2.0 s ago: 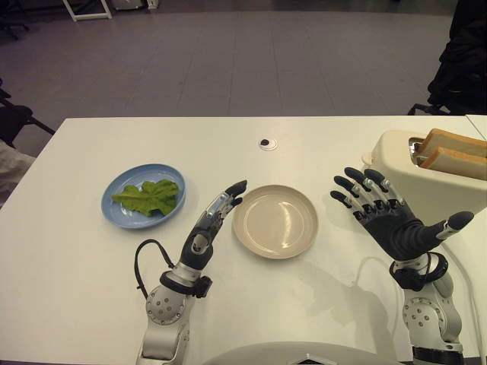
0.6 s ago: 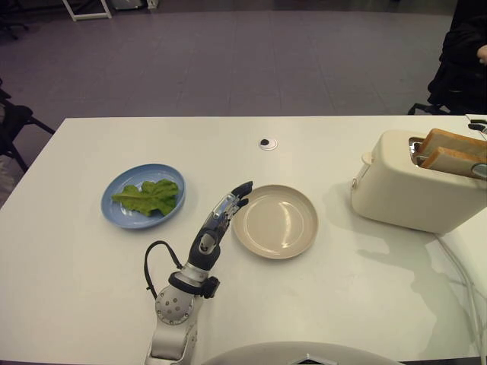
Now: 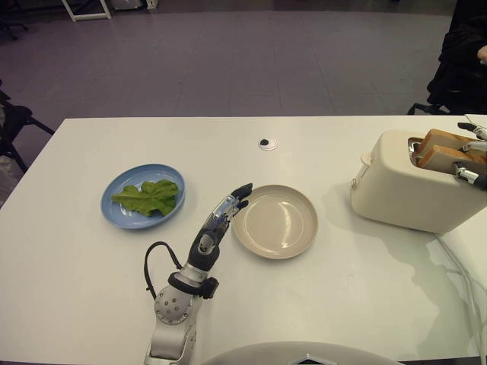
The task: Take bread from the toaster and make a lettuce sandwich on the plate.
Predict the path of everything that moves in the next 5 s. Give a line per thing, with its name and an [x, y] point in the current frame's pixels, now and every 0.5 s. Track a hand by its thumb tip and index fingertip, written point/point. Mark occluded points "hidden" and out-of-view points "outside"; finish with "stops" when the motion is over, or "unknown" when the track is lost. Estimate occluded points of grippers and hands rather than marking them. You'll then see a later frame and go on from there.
bread slice: [449, 170] [457, 81] [288, 212] [276, 221] stops
green lettuce leaf: [148, 198] [148, 198] [148, 198] [148, 198] [148, 198] [149, 198] [159, 200] [205, 205] [251, 210] [276, 217] [272, 223]
left robot hand: [205, 241]/[252, 184] [206, 240]/[250, 183] [208, 233]/[250, 179] [191, 224]/[231, 169] [176, 217]/[202, 173] [162, 211]/[171, 180] [159, 206]/[156, 187] [202, 210]/[202, 192] [245, 213]/[248, 196] [271, 217]/[275, 199] [272, 220]/[273, 186]
right robot hand: [454, 166]/[460, 149] outside [294, 195]/[290, 181] [285, 192]/[275, 185] [301, 190]/[277, 178] [324, 187]/[282, 168] [344, 184]/[289, 159] [358, 175]/[297, 151] [372, 166]/[306, 144] [378, 162]/[310, 140] [380, 166]/[312, 138]

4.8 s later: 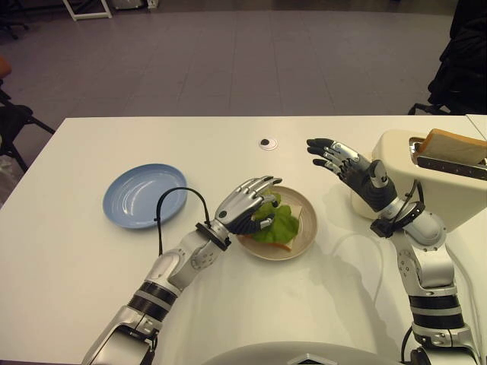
bread slice: [273, 223] [273, 223] [273, 223] [273, 223] [273, 223] [273, 223] [274, 224] [276, 227] stops
bread slice: [450, 154] [450, 154] [448, 155] [449, 149] [435, 111] [359, 132] [288, 200] [284, 207] [281, 214] [277, 216] [275, 214]
left robot hand: [272, 221]/[275, 199] [272, 220]/[271, 167] [241, 221]/[257, 166] [216, 222]/[245, 165] [209, 220]/[238, 163] [205, 220]/[234, 162] [217, 230]/[242, 171] [241, 253]/[259, 196] [266, 276]/[276, 222] [271, 269]/[277, 212] [253, 265]/[260, 219]
right robot hand: [377, 162]/[307, 141] [384, 171]/[319, 133] [420, 163]/[394, 134] [455, 146]/[461, 124] [455, 103]/[459, 81] [377, 124]/[375, 105] [299, 180]/[294, 165] [301, 162]/[285, 153] [304, 143]/[277, 141] [317, 152]/[277, 137] [332, 228]/[297, 200]

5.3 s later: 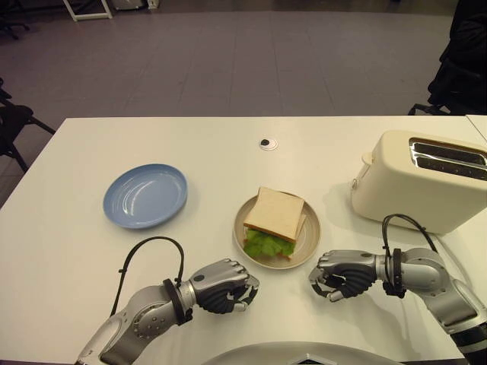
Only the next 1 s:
bread slice: [276, 230] [273, 207] [275, 186]
bread slice: [275, 214] [272, 192] [275, 172]
green lettuce leaf: [271, 230] [267, 206] [270, 186]
beige plate: [277, 230] [273, 206] [276, 186]
left robot hand: [247, 306]/[256, 287] [252, 257]/[258, 243] [259, 241]/[266, 224]
right robot hand: [328, 297]/[314, 284] [298, 259]/[291, 247] [301, 226]/[297, 212]

